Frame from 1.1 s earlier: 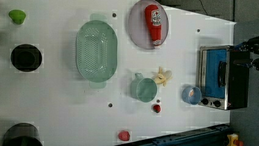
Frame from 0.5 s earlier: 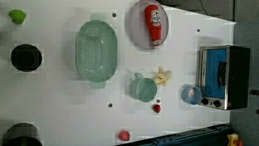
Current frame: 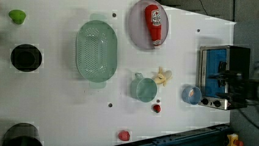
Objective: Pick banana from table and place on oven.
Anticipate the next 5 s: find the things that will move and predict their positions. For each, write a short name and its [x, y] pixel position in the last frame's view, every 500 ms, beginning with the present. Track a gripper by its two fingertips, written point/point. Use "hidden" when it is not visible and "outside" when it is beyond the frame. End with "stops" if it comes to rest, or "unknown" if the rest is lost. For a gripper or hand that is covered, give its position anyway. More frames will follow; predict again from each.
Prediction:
half-peeled toy banana: [163, 77] [163, 77] [163, 76] [162, 74] [162, 71] [177, 66] [224, 58] [258, 57] hidden hidden [242, 81]
black robot gripper: [208, 77]/[216, 94] [183, 76]/[191, 91] [170, 73]/[178, 85] [163, 74]/[170, 83] [156, 75]/[162, 81] [171, 70]/[178, 76] [192, 64]/[201, 71] outside outside outside [245, 64]/[254, 77]

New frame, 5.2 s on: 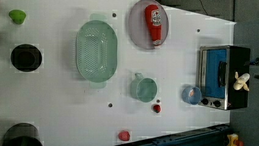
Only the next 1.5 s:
black robot gripper: [245, 64]/[254, 77] [242, 69]/[251, 85] [239, 74]/[247, 92] [238, 77]/[246, 97]

